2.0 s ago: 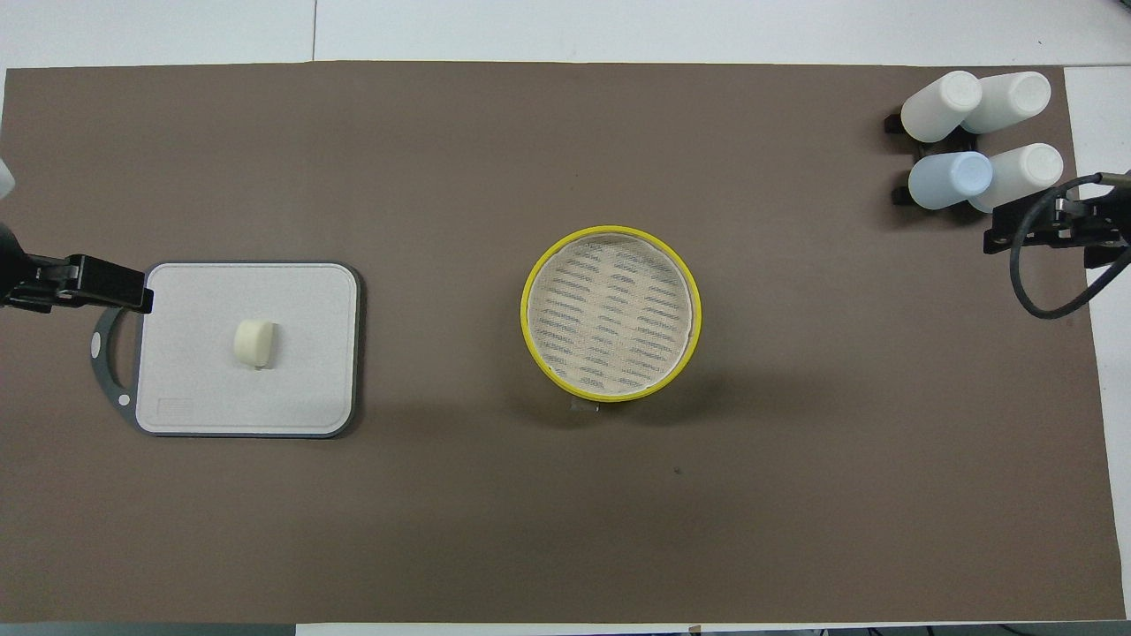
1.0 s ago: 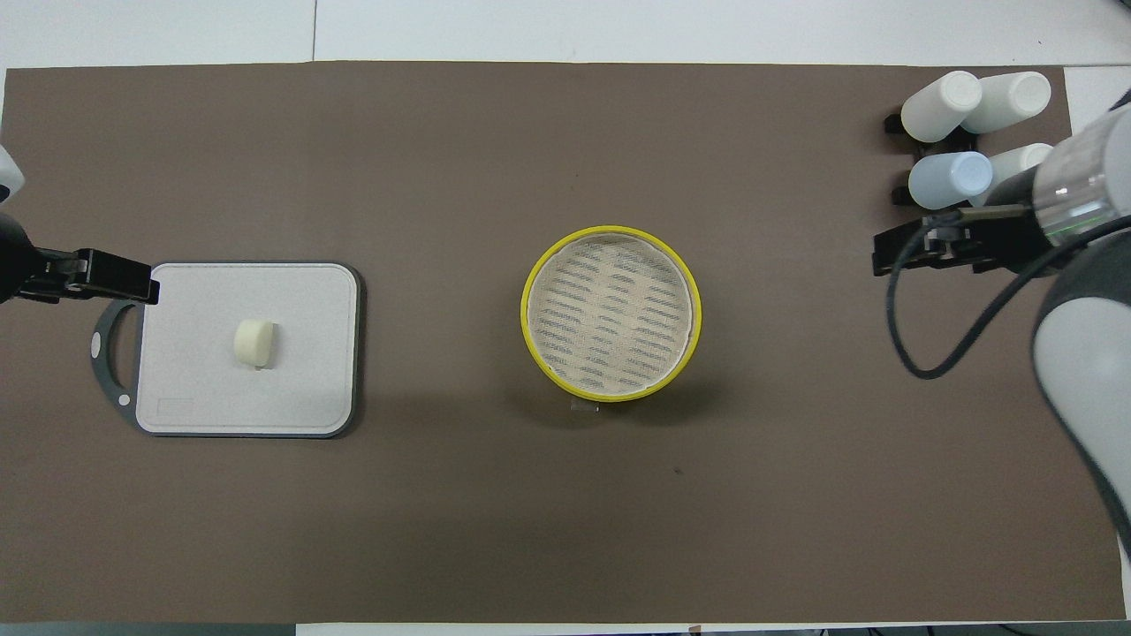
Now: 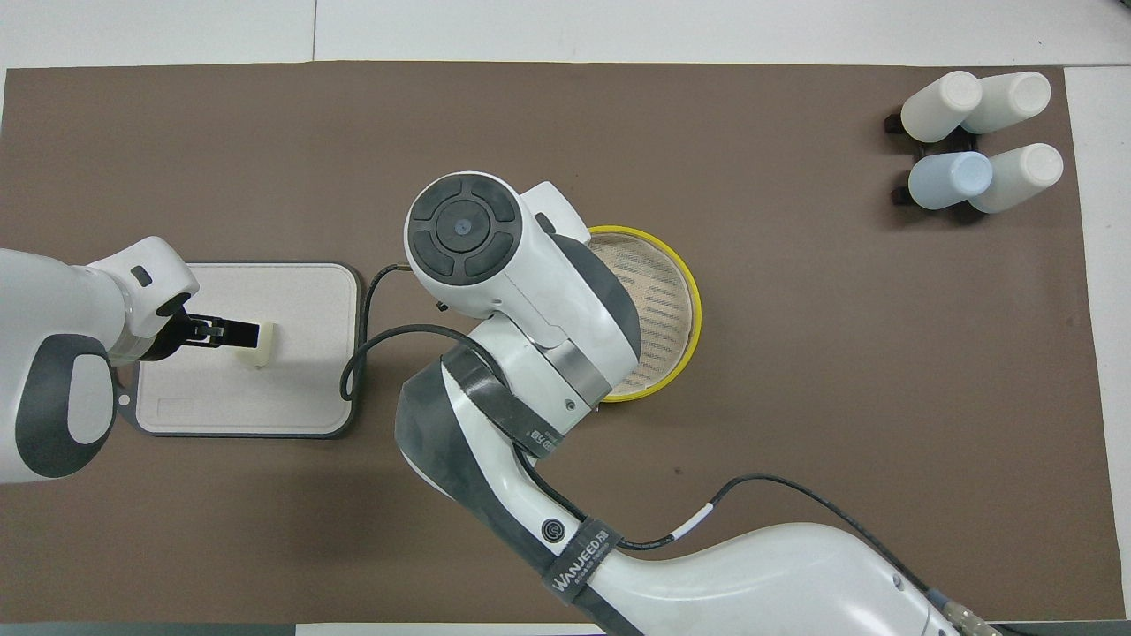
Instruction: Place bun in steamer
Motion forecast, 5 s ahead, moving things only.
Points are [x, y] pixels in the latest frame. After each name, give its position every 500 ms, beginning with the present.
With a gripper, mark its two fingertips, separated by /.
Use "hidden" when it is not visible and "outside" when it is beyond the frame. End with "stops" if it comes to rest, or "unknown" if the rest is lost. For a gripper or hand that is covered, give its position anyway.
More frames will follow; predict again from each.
small white bun: [254, 343] [254, 343] [255, 343] [257, 343] [257, 342] [250, 333] [230, 313] [324, 308] [461, 325] hidden hidden
yellow-rimmed woven steamer lid: [610, 313] [610, 313] [610, 313] [610, 313] [611, 311] [615, 308] [631, 295] hidden [968, 208] [1005, 242] [1002, 231]
robot's left gripper: [248, 333]/[178, 328] [273, 334]/[210, 330] [281, 344]/[219, 339] [276, 341]/[228, 338] [264, 340]/[245, 339] [261, 332]/[241, 330] [241, 309]/[219, 308] [335, 300]/[311, 302] [468, 313]/[444, 316] [622, 350]/[600, 352] [625, 328]/[605, 330]
robot's right gripper: [538, 296]/[464, 286] [551, 295]/[481, 291] [559, 314]/[493, 317] [544, 325]/[502, 327] [524, 323]/[517, 324] [524, 321]/[517, 322] [537, 304]/[530, 305] [693, 248]/[686, 250] [882, 243]/[875, 246] [917, 268]/[909, 270] [911, 248]/[904, 249]

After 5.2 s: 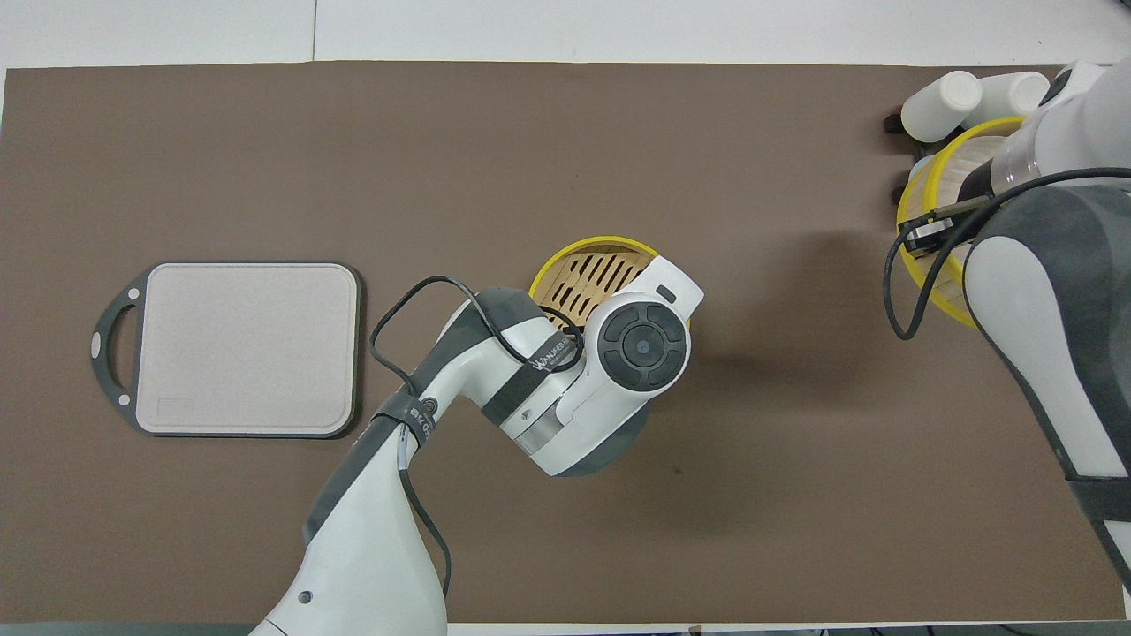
yellow-rimmed woven steamer lid: [1000, 226] [983, 215] [957, 210] [873, 220] [741, 247] [657, 276] [612, 287] [608, 280] [608, 284] [613, 293] [603, 285]
robot's left gripper: [625, 329]/[603, 331] [645, 330]/[584, 334] [591, 292]/[520, 300] [421, 244]/[336, 255] [186, 234]/[92, 246] [158, 263]/[63, 268] [150, 280]/[55, 284] [160, 279]/[68, 283] stops
robot's right gripper: [911, 249]/[904, 250] [905, 239]/[898, 240] [877, 238]/[869, 240] [766, 239]/[759, 241] [638, 269]/[631, 270] [536, 292]/[529, 292] [518, 300]/[511, 301] [513, 285]/[507, 285] [511, 285]/[505, 286] [522, 298]/[515, 299] [510, 286]/[504, 286]

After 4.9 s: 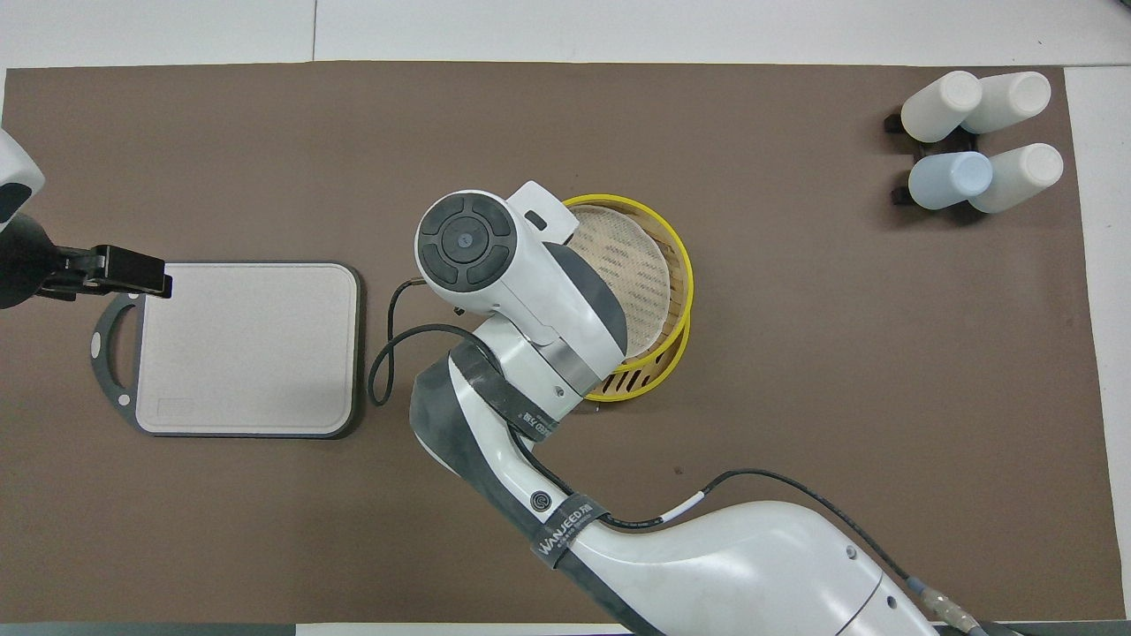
yellow-rimmed woven steamer lid: [603, 284] [606, 290] [609, 294] [610, 297] [610, 302] [610, 303] [610, 306] stops
robot's right gripper: [511, 287]/[504, 287] [515, 293]/[509, 293] [519, 297]/[513, 298] [518, 299]/[512, 299] [519, 303]/[513, 303] [520, 305]/[513, 305] [520, 306]/[513, 306] [521, 308]/[515, 308] [531, 308]/[507, 308] [598, 263]/[524, 257] [815, 215]/[732, 214]

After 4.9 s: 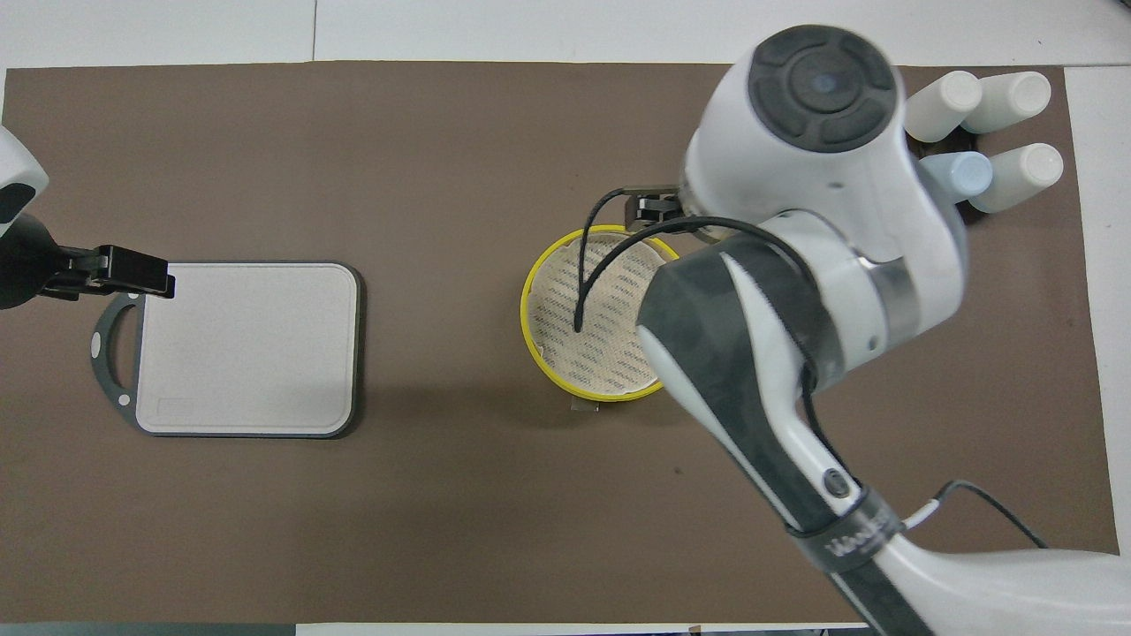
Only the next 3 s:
robot's right gripper: [737, 230]/[655, 227] [976, 215]/[892, 214] [1013, 264]/[922, 264] [1001, 284]/[912, 284] [988, 273]/[901, 274] stops

